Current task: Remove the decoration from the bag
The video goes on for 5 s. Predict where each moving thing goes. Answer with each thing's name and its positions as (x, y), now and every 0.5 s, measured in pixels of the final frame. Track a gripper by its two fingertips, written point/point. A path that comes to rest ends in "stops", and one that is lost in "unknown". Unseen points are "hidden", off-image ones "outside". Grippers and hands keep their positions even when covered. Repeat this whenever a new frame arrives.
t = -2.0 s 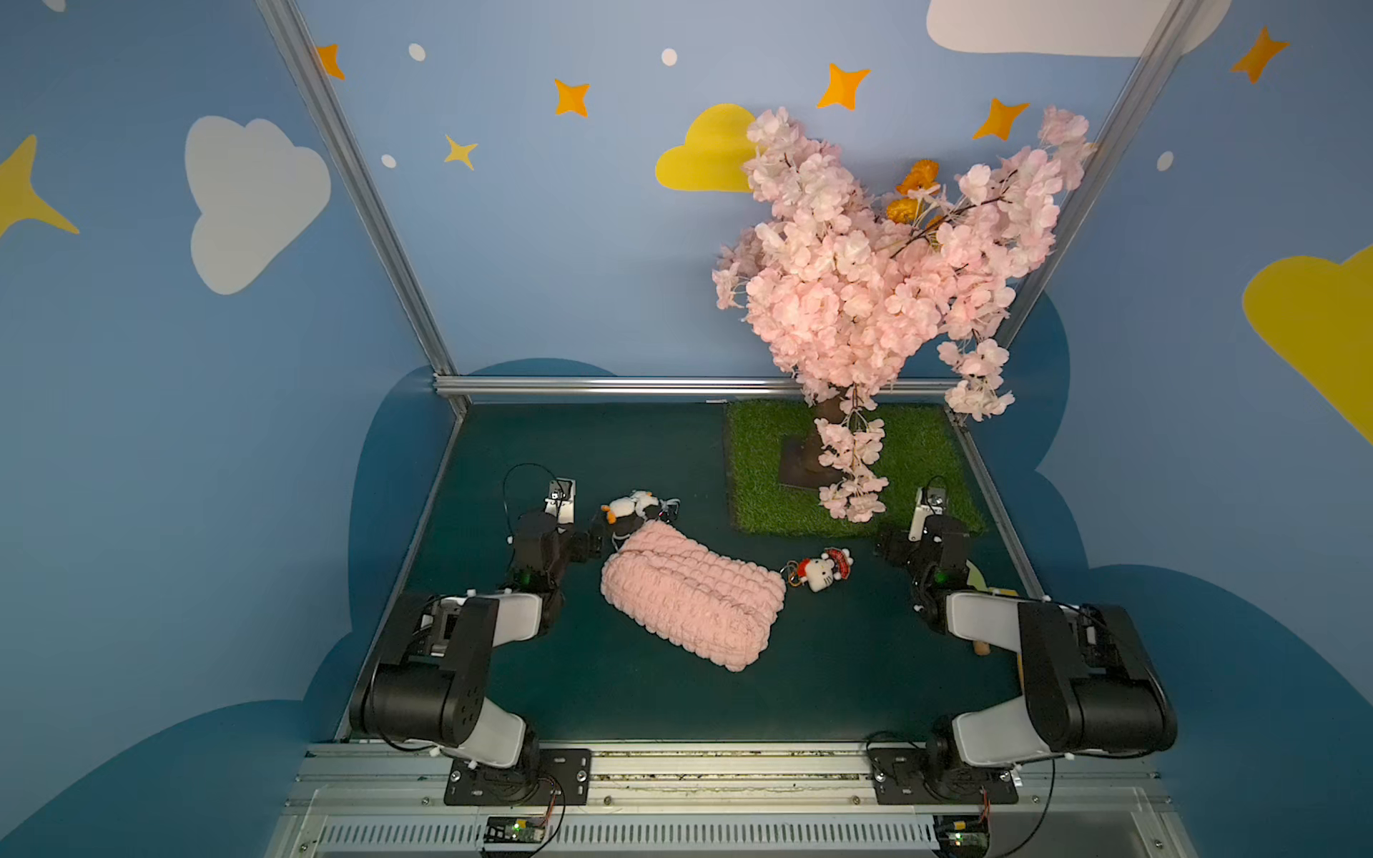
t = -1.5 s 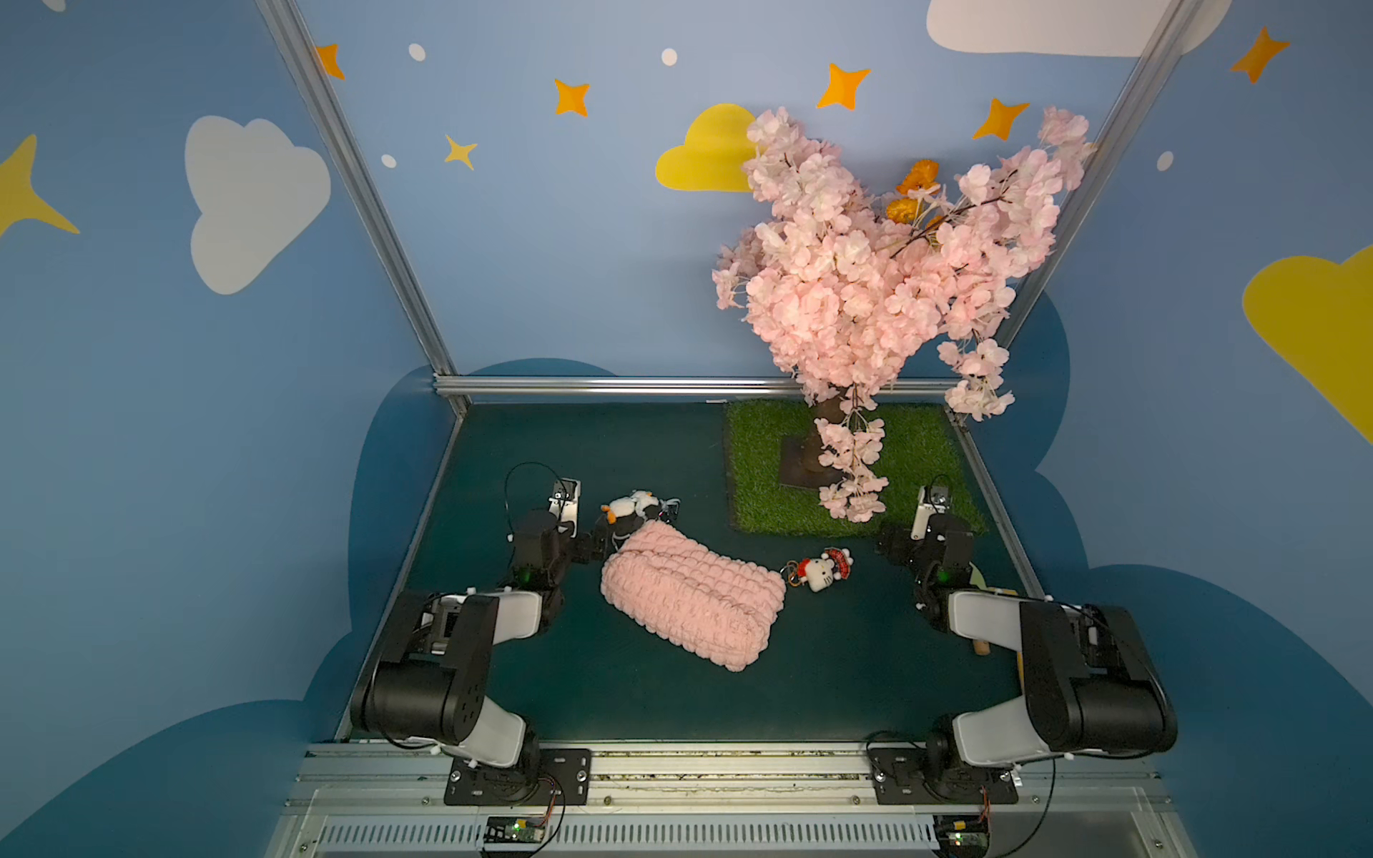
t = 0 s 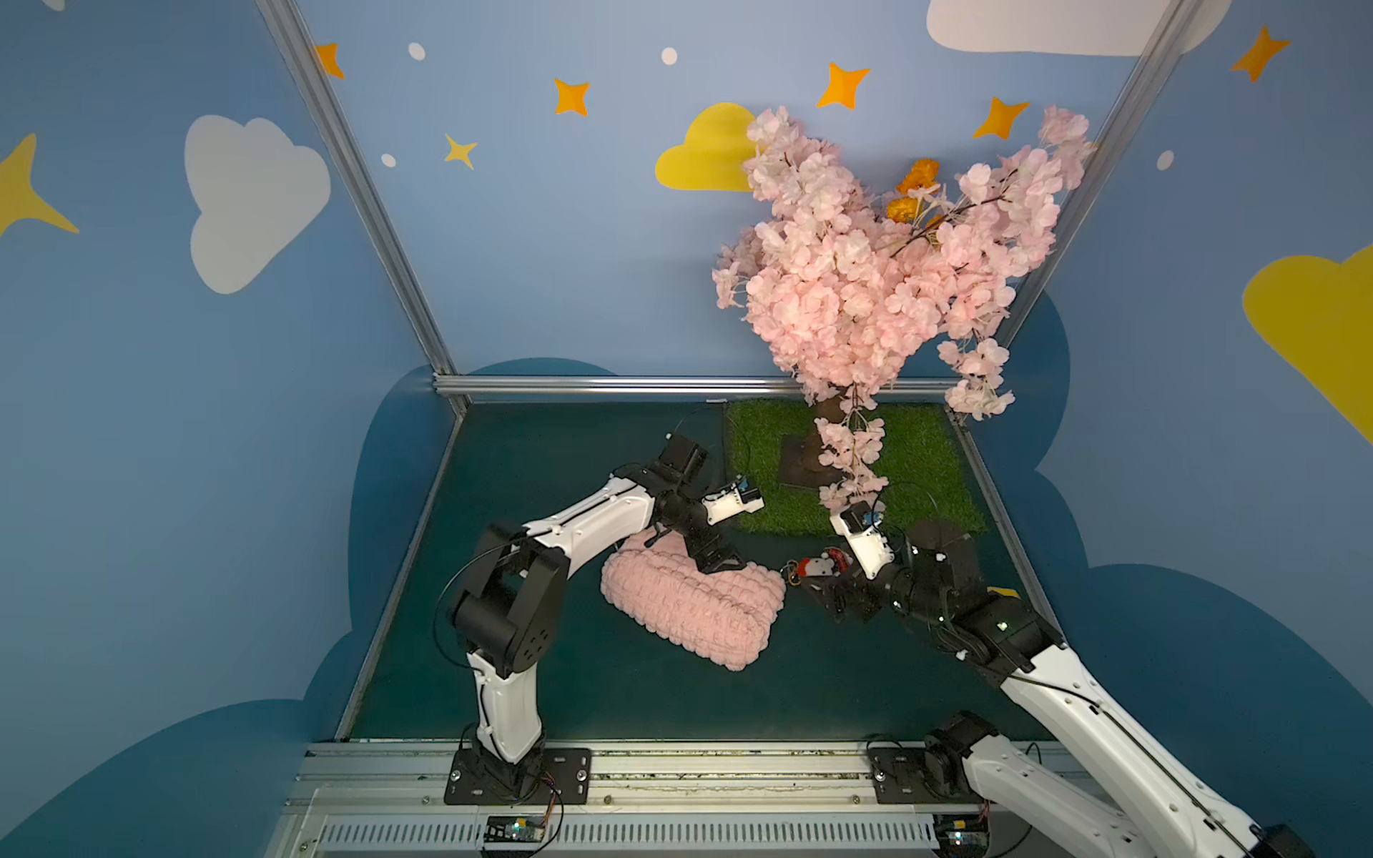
pink puffy bag: (693, 594) (693, 594) (697, 601) (698, 596) (699, 592) (696, 577) (691, 577) (691, 571) (689, 573) (686, 575) (665, 579)
red and white charm: (820, 571) (820, 571) (820, 571) (823, 568) (826, 566) (806, 566) (768, 571) (740, 562) (738, 562) (736, 562) (728, 567)
left gripper: (747, 560)/(734, 571) (759, 573)/(744, 581) (757, 586)/(744, 592) (759, 573)/(748, 578) (762, 560)/(751, 564) (750, 552)/(740, 559) (729, 569)/(721, 578) (723, 577)/(714, 586) (721, 579)/(712, 588) (717, 583)/(708, 592) (710, 598)/(701, 608)
right gripper: (804, 594)/(811, 575) (802, 594)/(809, 575) (802, 594)/(809, 575) (806, 592)/(812, 576) (809, 590)/(815, 577) (816, 583)/(820, 571) (804, 582)/(809, 567) (781, 579)/(787, 564) (766, 568)/(772, 551) (762, 564)/(768, 547) (760, 576)/(768, 558)

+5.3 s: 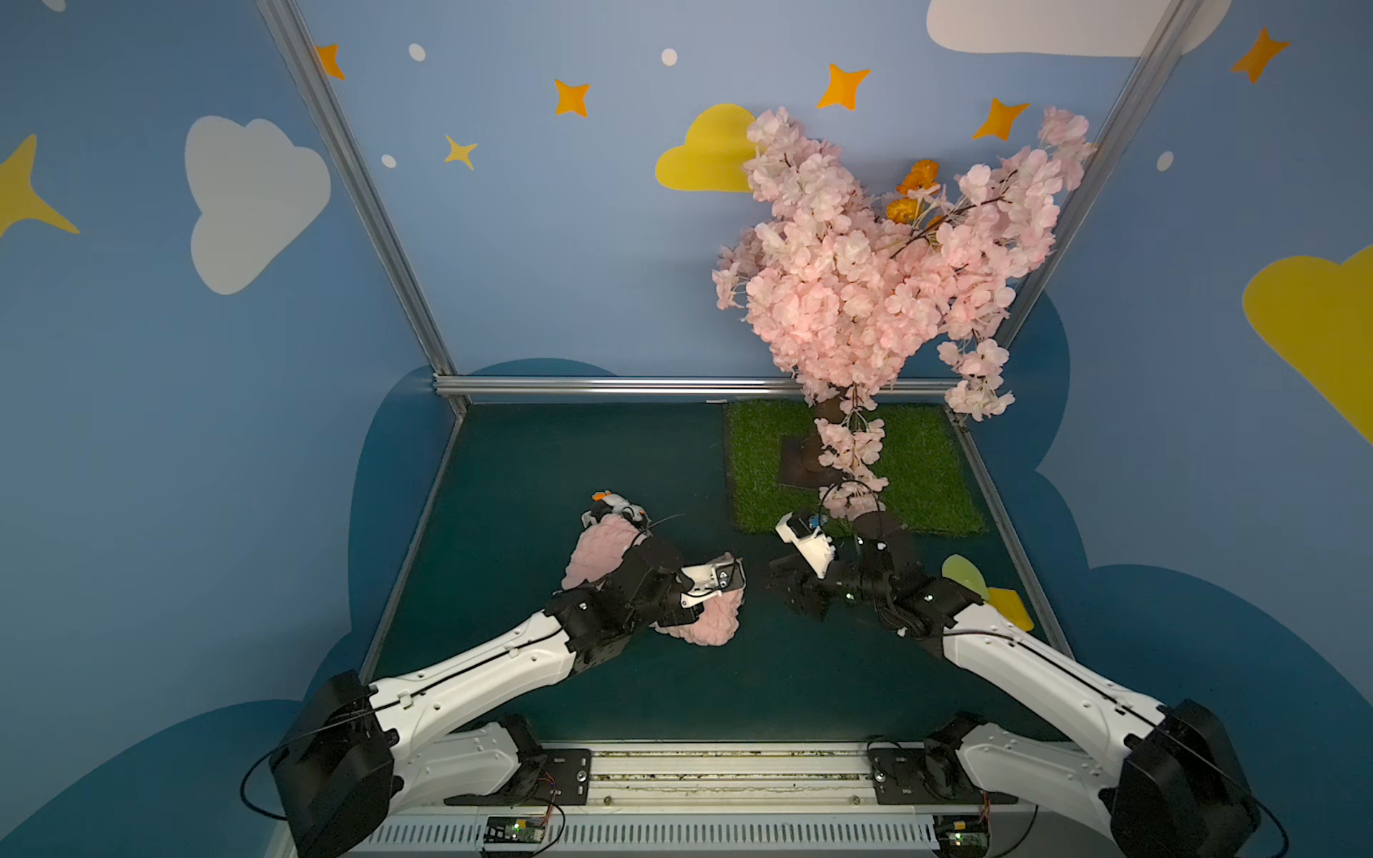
pink puffy bag: (652, 581) (650, 581) (654, 586) (660, 598) (665, 608) (661, 611) (653, 611) (651, 613) stops
left gripper: (706, 607)/(697, 618) (708, 607)/(699, 618) (708, 607)/(699, 618) (715, 600)/(707, 612) (720, 591)/(711, 606) (719, 573)/(708, 595) (723, 577)/(710, 598) (719, 586)/(706, 606) (714, 596)/(701, 613) (711, 601)/(699, 616) (703, 589)/(694, 602)
right gripper: (759, 583)/(768, 564) (734, 594)/(742, 575) (732, 568)/(738, 553) (736, 585)/(742, 571) (740, 598)/(744, 586) (739, 596)/(743, 586) (731, 596)/(735, 587) (725, 602)/(729, 593) (719, 611)/(723, 601) stops

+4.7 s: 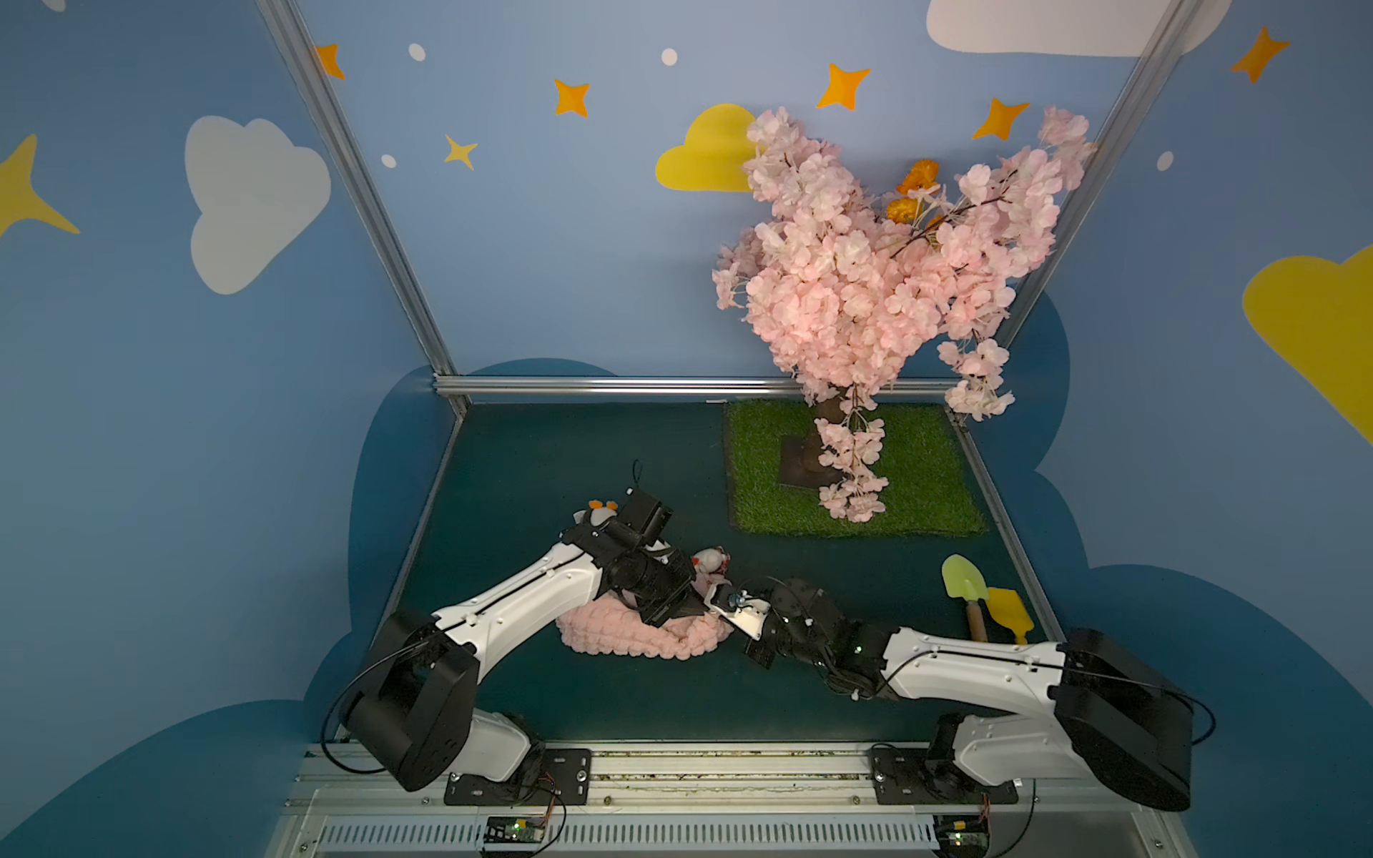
red and white charm: (710, 564) (708, 561) (701, 560) (708, 570) (719, 583) (729, 595) (738, 603) stops
left gripper: (710, 601)/(699, 616) (698, 581)/(690, 592) (695, 570)/(689, 579) (696, 573)/(689, 581) (697, 579)/(690, 586) (699, 577)/(692, 585) (699, 575)/(693, 583) (699, 575)/(693, 583) (699, 575)/(693, 583) (710, 583)/(704, 590) (729, 577)/(721, 592)
right gripper: (717, 616)/(721, 605) (720, 623)/(726, 608) (745, 590)/(750, 575) (736, 586)/(740, 573) (718, 592)/(722, 580) (713, 594)/(717, 583) (715, 590)/(719, 579) stops

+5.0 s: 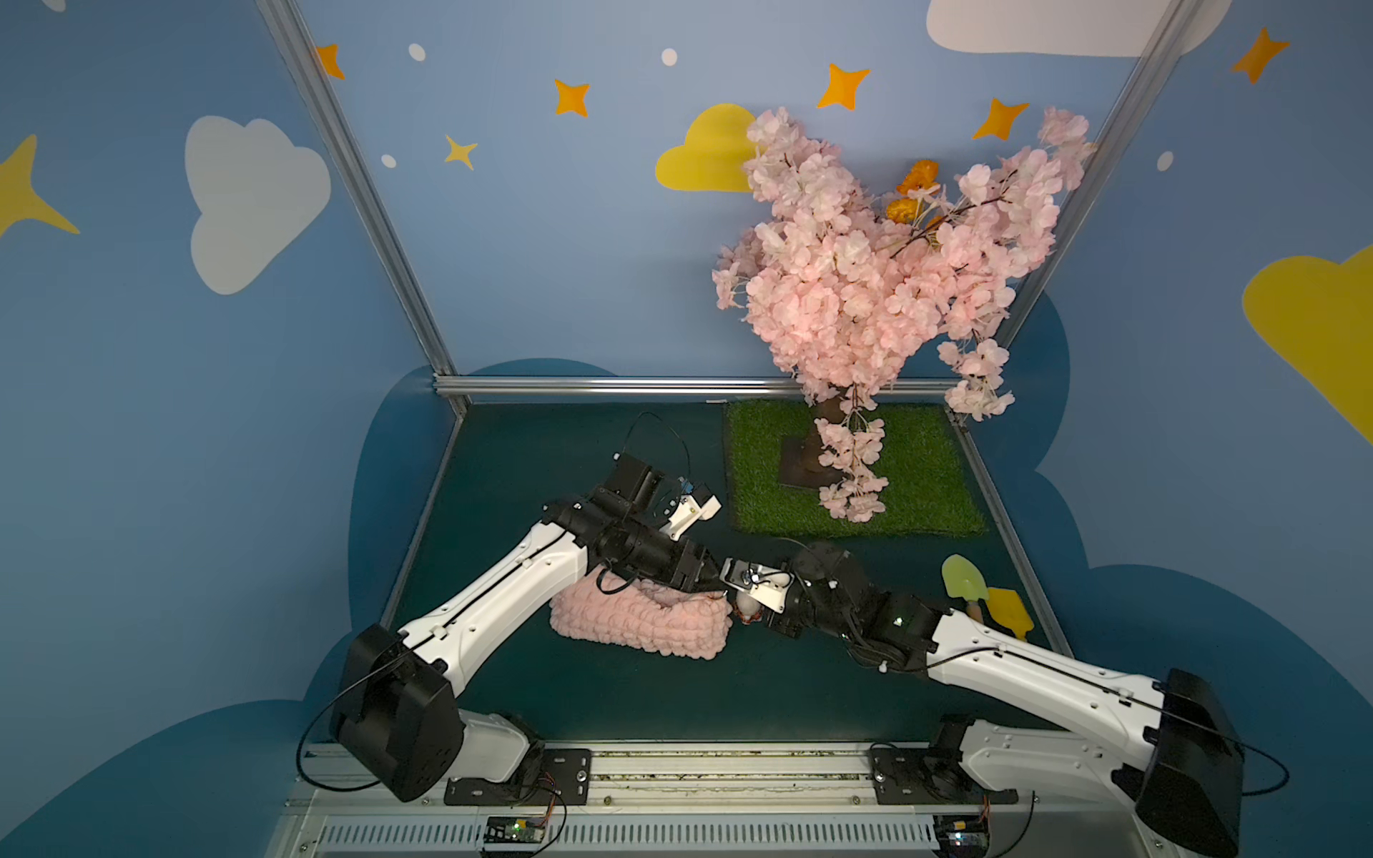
red and white charm: (749, 605) (751, 603) (751, 603) (751, 603) (751, 603) (751, 603) (749, 597) (745, 588) (741, 579) (738, 574) (739, 563)
right gripper: (723, 590)/(727, 581) (725, 586)/(729, 577) (725, 584)/(729, 575) (727, 586)/(732, 577) (727, 586)/(732, 577) (727, 586)/(732, 575) (735, 584)/(740, 572) (748, 582)/(754, 568) (761, 580)/(767, 563) (772, 552)/(779, 536) (757, 548)/(761, 531)

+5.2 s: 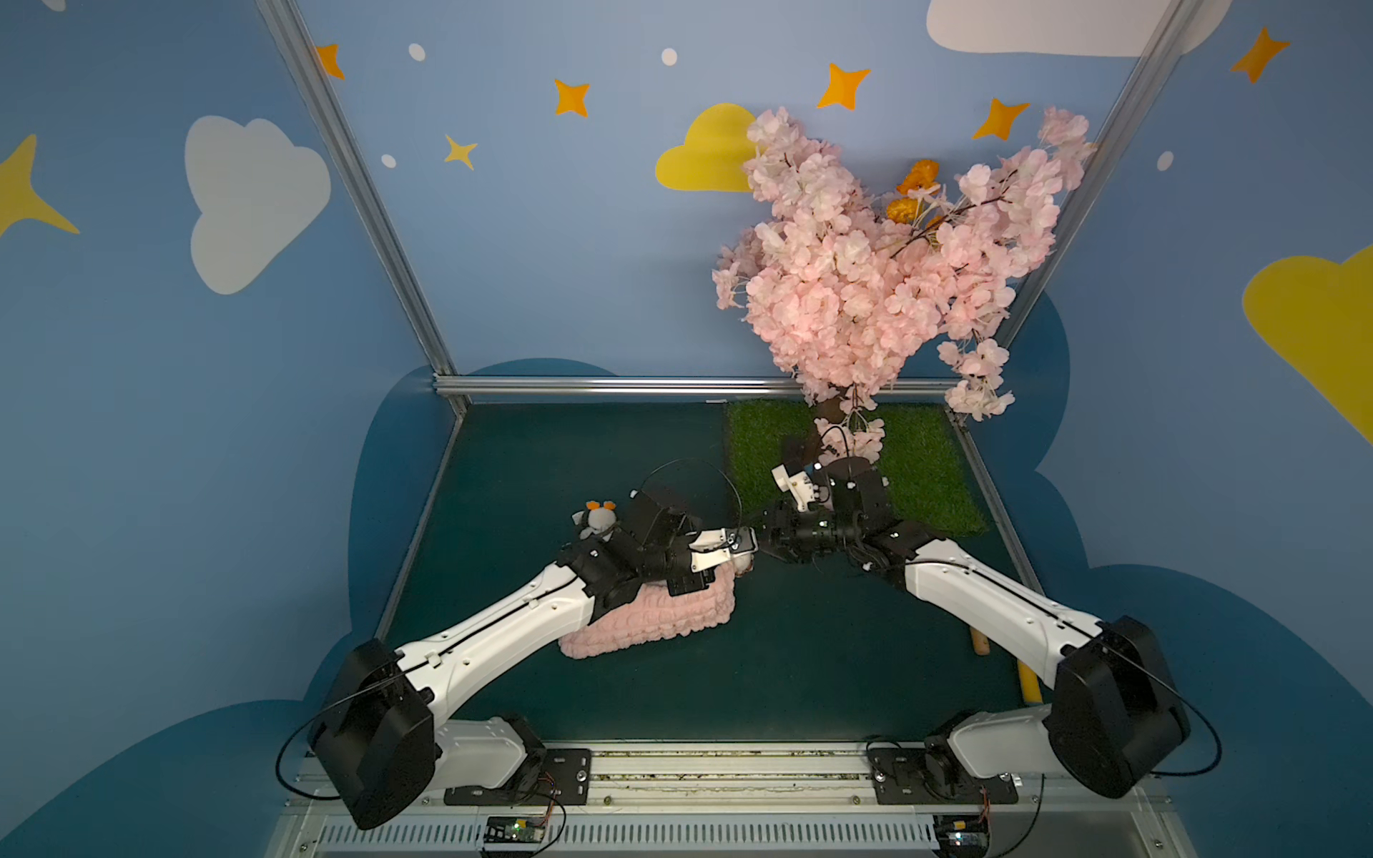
left gripper: (717, 575)/(708, 583) (719, 571)/(710, 579) (719, 569)/(710, 579) (721, 562)/(714, 572) (725, 553)/(719, 562) (734, 557)/(725, 565) (740, 560)/(732, 568) (744, 561)/(734, 571) stops

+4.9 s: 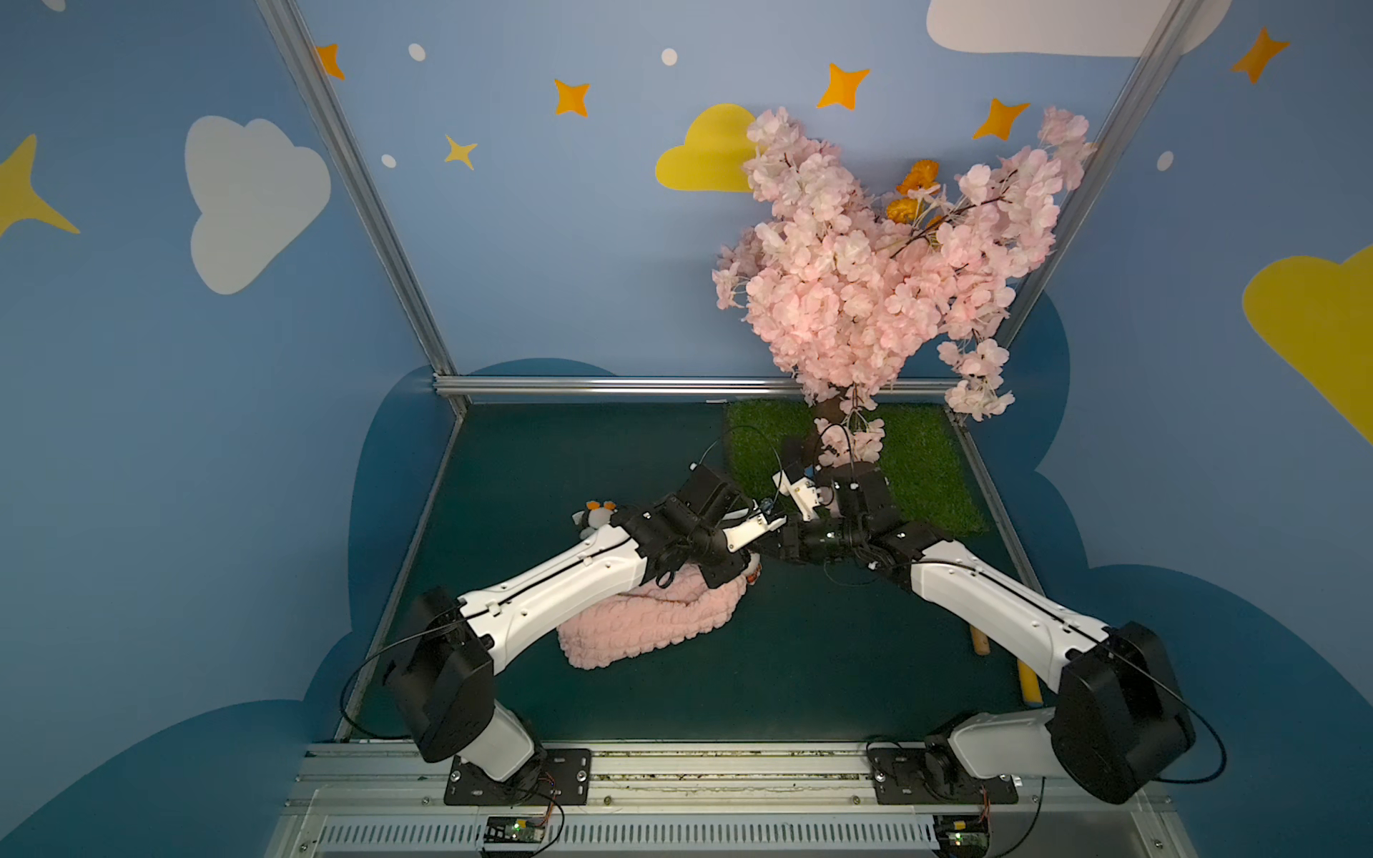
left gripper: (751, 560)/(736, 577) (753, 558)/(734, 579) (751, 561)/(732, 581) (747, 565)/(730, 583) (741, 570)/(724, 587) (734, 575)/(717, 590) (734, 594)/(717, 609) (742, 598)/(723, 613) stops
right gripper: (755, 551)/(757, 543) (753, 549)/(756, 541) (750, 551)/(748, 542) (749, 560)/(747, 551) (740, 577)/(737, 568) (738, 581)/(736, 573) (738, 586)/(736, 577) (740, 590)/(738, 581) stops

